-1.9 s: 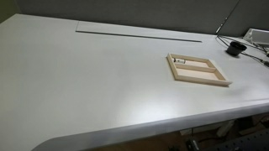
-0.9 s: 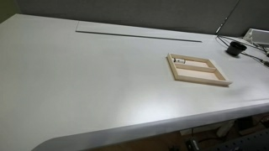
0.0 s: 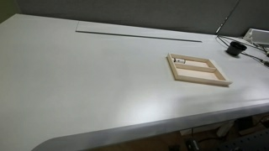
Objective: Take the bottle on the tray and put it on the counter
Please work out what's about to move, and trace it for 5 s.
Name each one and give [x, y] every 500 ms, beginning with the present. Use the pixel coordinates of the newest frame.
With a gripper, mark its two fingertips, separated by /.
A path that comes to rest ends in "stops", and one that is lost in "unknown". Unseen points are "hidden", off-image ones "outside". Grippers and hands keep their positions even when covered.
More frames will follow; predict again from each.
black robot gripper: outside outside [202, 15]/[219, 17] [200, 29]/[216, 30] [195, 43]/[209, 42] [184, 49]/[195, 46] [169, 55]/[176, 49] [167, 59]/[170, 53] [174, 62]/[176, 54] [187, 62]/[189, 52] [189, 64]/[190, 54]

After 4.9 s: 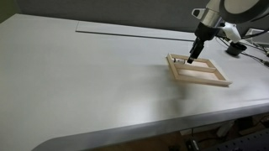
small white bottle with dark cap: [179, 61] [179, 61] [179, 61] [179, 61] [181, 61] [184, 61] [185, 62] [186, 62] [186, 54] [187, 49] [189, 48]
wooden tray with two compartments: [197, 70] [197, 70] [197, 70] [197, 70] [198, 70] [201, 70] stops
black robot gripper: [189, 63]/[190, 54] [189, 63]/[190, 54] [183, 62]/[184, 55] [176, 61]/[178, 56] [177, 62]/[179, 58] [180, 62]/[182, 58] [182, 63]/[183, 60] [184, 65]/[183, 61] [184, 56]/[184, 53] [185, 51]/[185, 48] [185, 49]/[186, 46]

